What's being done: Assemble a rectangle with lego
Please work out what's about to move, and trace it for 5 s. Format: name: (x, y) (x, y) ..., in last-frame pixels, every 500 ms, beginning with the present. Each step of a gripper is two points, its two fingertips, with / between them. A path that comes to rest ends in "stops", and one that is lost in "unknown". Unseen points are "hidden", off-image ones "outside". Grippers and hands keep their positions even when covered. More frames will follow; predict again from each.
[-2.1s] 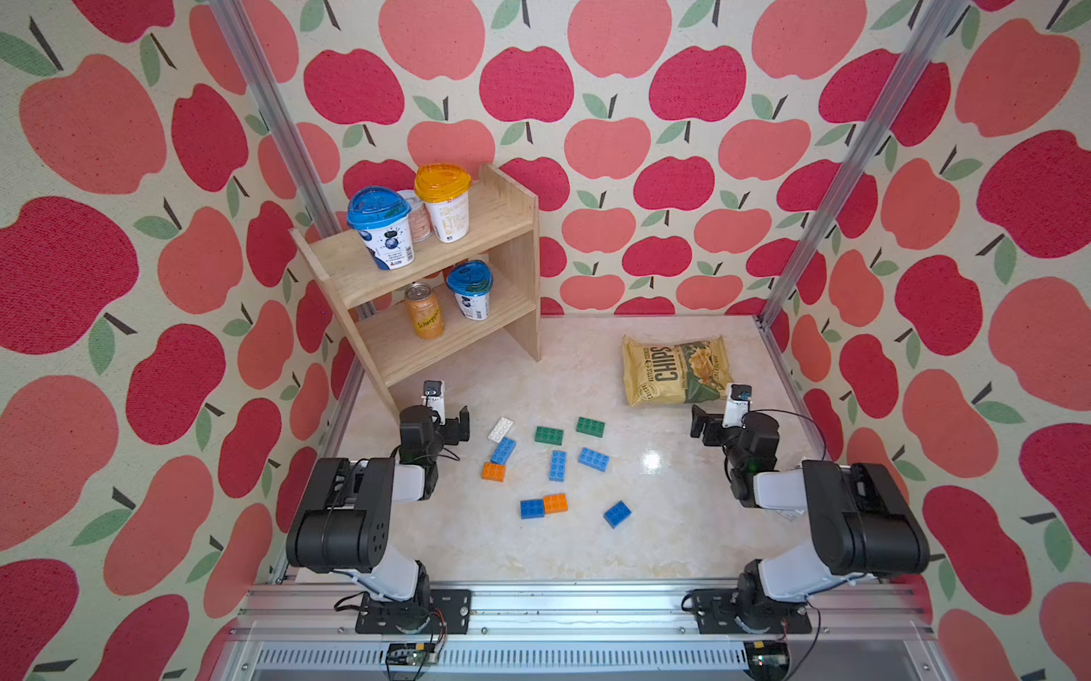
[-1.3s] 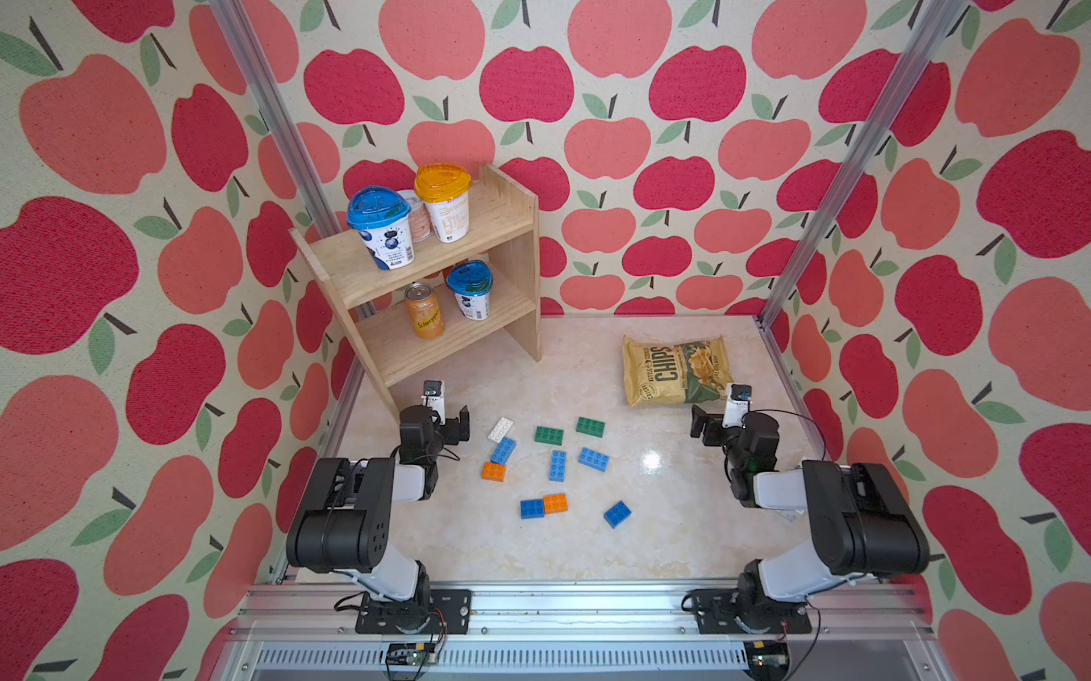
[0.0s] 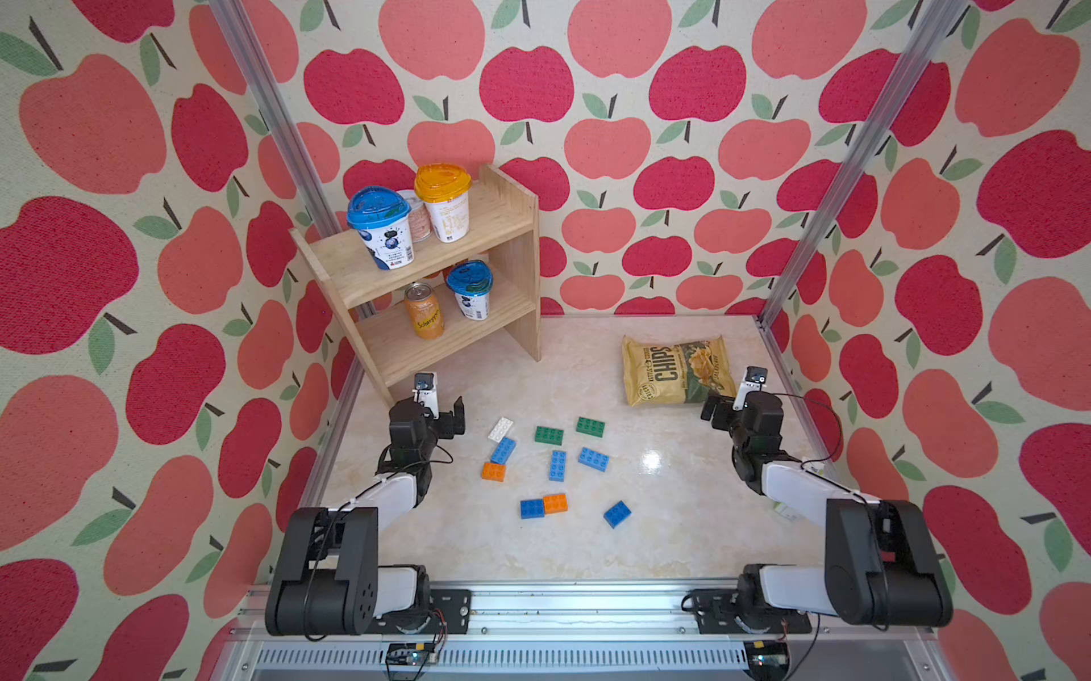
dark blue lego brick: (617, 512) (617, 512) (617, 512) (617, 512) (615, 512) (625, 499) (643, 480) stops
robot's left gripper: (420, 397)/(461, 400) (442, 393)/(485, 399) (426, 392)/(471, 389) (425, 396)/(468, 389) (427, 396)/(469, 389) (426, 394)/(468, 388) (421, 393)/(463, 385) (424, 397)/(463, 385) (424, 397)/(463, 384) (424, 400)/(463, 387) (414, 400)/(453, 381)
robot's right gripper: (710, 391)/(753, 400) (702, 412)/(748, 428) (631, 466)/(677, 480) (610, 504)/(639, 519) (607, 508)/(628, 519) (614, 498)/(628, 502) (638, 471)/(652, 473) (633, 475)/(647, 475) (633, 475)/(646, 476) (624, 478)/(649, 478) (597, 469)/(629, 463)

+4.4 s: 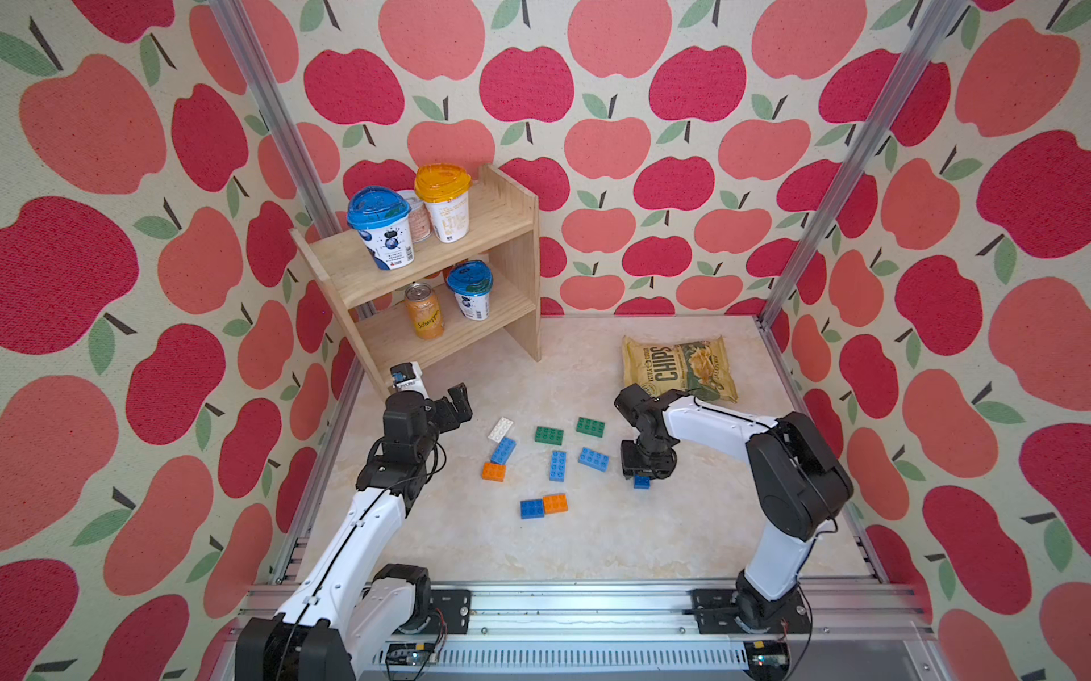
dark blue lego brick: (532, 507) (532, 507) (532, 507) hidden hidden hidden hidden hidden (649, 506) stops
robot's left gripper: (424, 399)/(463, 386) (418, 399)/(457, 383) (387, 398)/(427, 371) (360, 405)/(400, 373) (361, 407)/(400, 374) (365, 406)/(403, 374) (384, 400)/(421, 373) (469, 387)/(509, 379) (501, 381)/(540, 377) stops
robot's right gripper: (627, 477)/(649, 478) (612, 471)/(644, 467) (527, 497)/(553, 473) (524, 517)/(541, 488) (529, 519)/(542, 495) (528, 506)/(536, 494) (549, 444)/(561, 438) (638, 481)/(653, 481) (642, 508)/(657, 508) stops

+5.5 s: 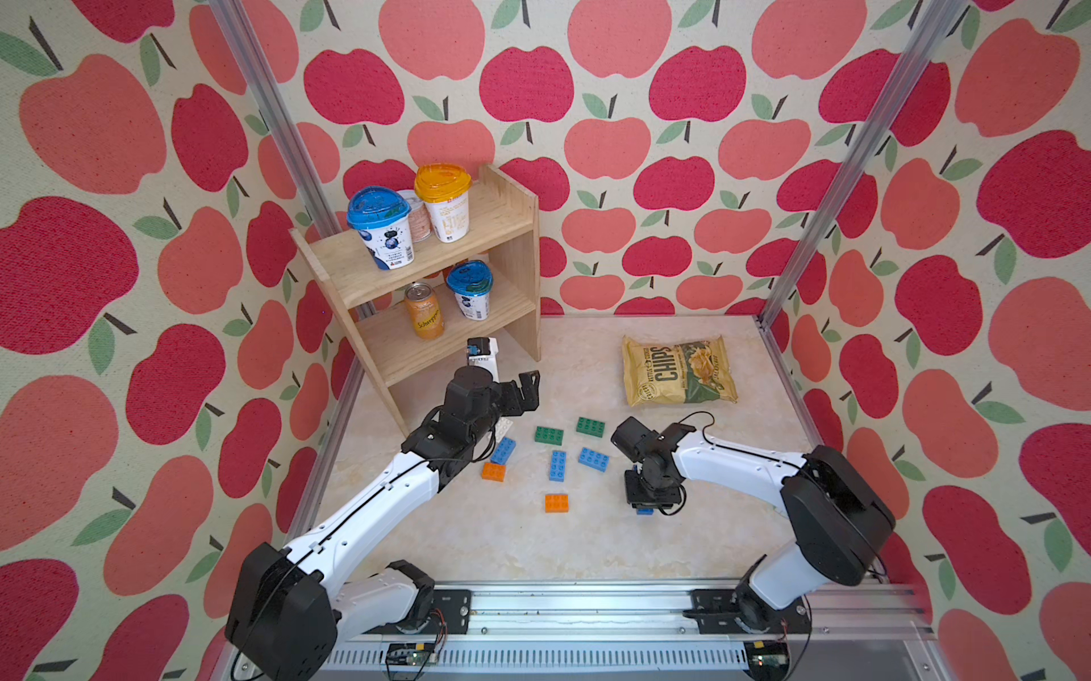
light blue lego brick: (593, 458) (593, 458) (593, 458) (593, 458) (593, 458) (593, 458) (593, 458) (593, 459) (597, 454) (613, 448) (614, 448)
robot's left gripper: (497, 377)/(538, 374) (497, 377)/(538, 374) (496, 377)/(536, 373) (493, 379)/(534, 375) (481, 376)/(524, 371) (474, 375)/(517, 369) (469, 377)/(511, 370) (467, 381)/(509, 374) (478, 392)/(517, 392) (514, 406)/(548, 418) (540, 418)/(562, 433)
robot's right gripper: (636, 505)/(651, 505) (635, 501)/(649, 501) (633, 499)/(650, 500) (624, 494)/(658, 495) (614, 447)/(650, 454) (586, 446)/(621, 455) (574, 455)/(614, 463) (578, 456)/(607, 461) (583, 449)/(611, 451) (600, 445)/(627, 443) (597, 444)/(635, 440)

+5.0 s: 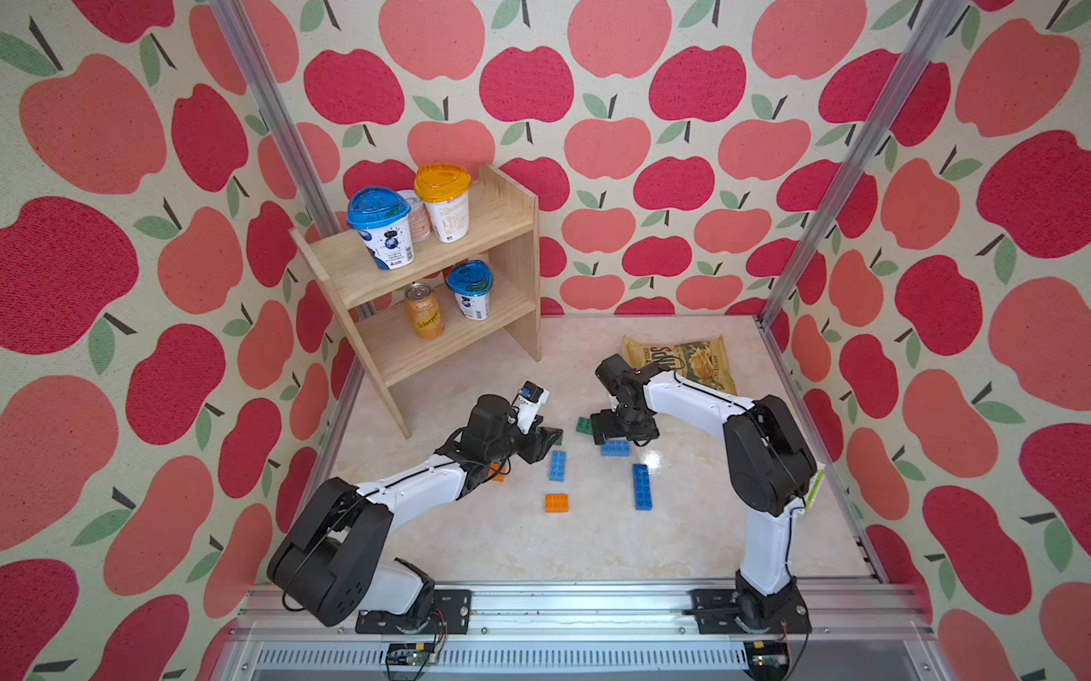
light blue lego brick: (614, 448) (614, 448) (614, 448) (614, 447) (615, 445) (615, 445) (630, 438) (637, 440) (640, 441) (647, 441) (657, 441)
robot's left gripper: (544, 420)/(561, 432) (598, 436)/(604, 454) (597, 447)/(603, 466) (603, 436)/(609, 456) (612, 442)/(614, 453) (609, 440)/(611, 453) (626, 434)/(628, 448) (636, 435)/(637, 449) (634, 438)/(636, 451) (634, 423)/(638, 452) (611, 401)/(630, 439)
robot's right gripper: (598, 441)/(636, 438) (642, 411)/(681, 424) (659, 406)/(698, 423) (663, 404)/(700, 422) (663, 405)/(700, 425) (671, 419)/(692, 444) (655, 427)/(665, 442) (647, 435)/(653, 446) (639, 437)/(642, 444) (641, 434)/(643, 439) (660, 433)/(661, 439)

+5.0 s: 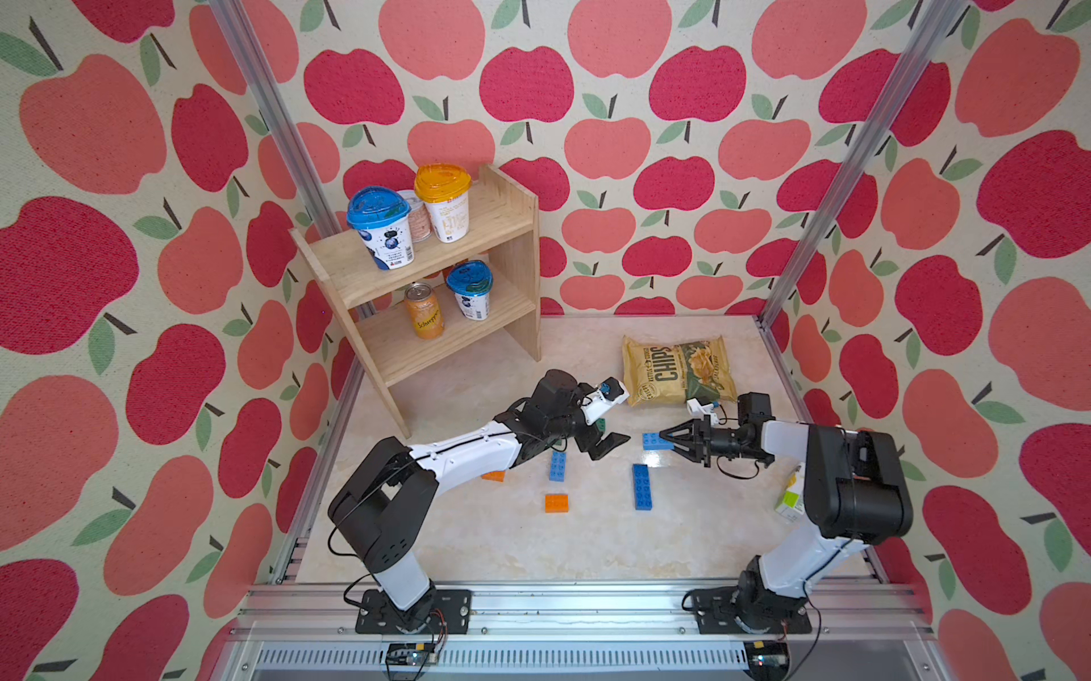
light blue lego brick: (658, 441) (639, 441) (631, 438) (632, 436) (632, 434) (631, 431) (644, 456) (649, 460) (646, 467) stops
robot's left gripper: (609, 401)/(629, 439) (611, 416)/(630, 454) (617, 422)/(627, 457) (625, 422)/(631, 447) (628, 431)/(632, 445) (626, 426)/(629, 440) (640, 450)/(642, 464) (647, 456)/(649, 469) (648, 459)/(650, 473) (638, 471)/(640, 484) (643, 467)/(645, 481)
robot's right gripper: (660, 435)/(661, 441) (642, 436)/(643, 441) (633, 431)/(634, 436) (634, 431)/(634, 436) (634, 431)/(635, 436) (654, 415)/(667, 433) (707, 409)/(737, 434) (699, 429)/(726, 455) (679, 461)/(703, 481) (666, 463)/(687, 480) (667, 462)/(687, 478)

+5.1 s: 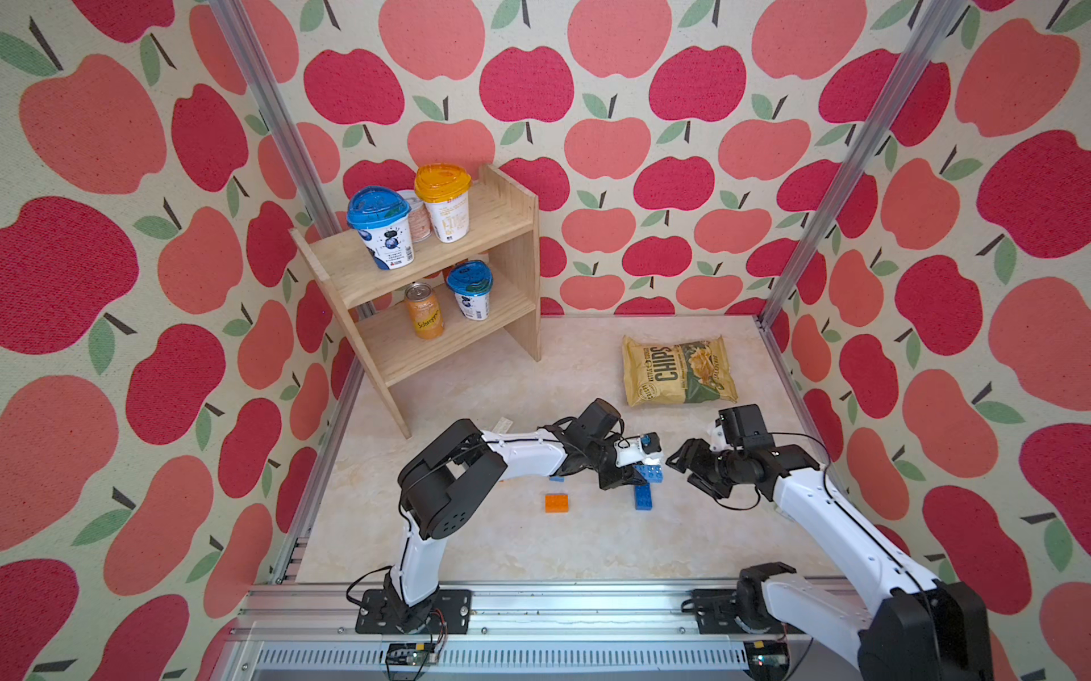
light blue lego brick: (648, 472) (646, 480) (646, 480) (646, 480) (646, 478) (647, 474) (642, 471) (616, 481) (610, 487) stops
robot's left gripper: (644, 468)/(645, 482) (641, 478)/(643, 492) (642, 477)/(644, 490) (642, 477)/(644, 491) (642, 476)/(644, 490) (642, 476)/(644, 489) (644, 461)/(646, 475) (607, 480)/(610, 494) (601, 468)/(611, 509) (536, 401)/(575, 429) (473, 418)/(517, 418)
robot's right gripper: (667, 462)/(687, 478) (667, 464)/(687, 481) (666, 464)/(686, 480) (664, 466)/(684, 482) (661, 469)/(681, 485) (658, 471)/(678, 486) (659, 464)/(681, 480) (650, 457)/(680, 467) (645, 460)/(674, 470) (598, 462)/(633, 466) (586, 479)/(623, 479)

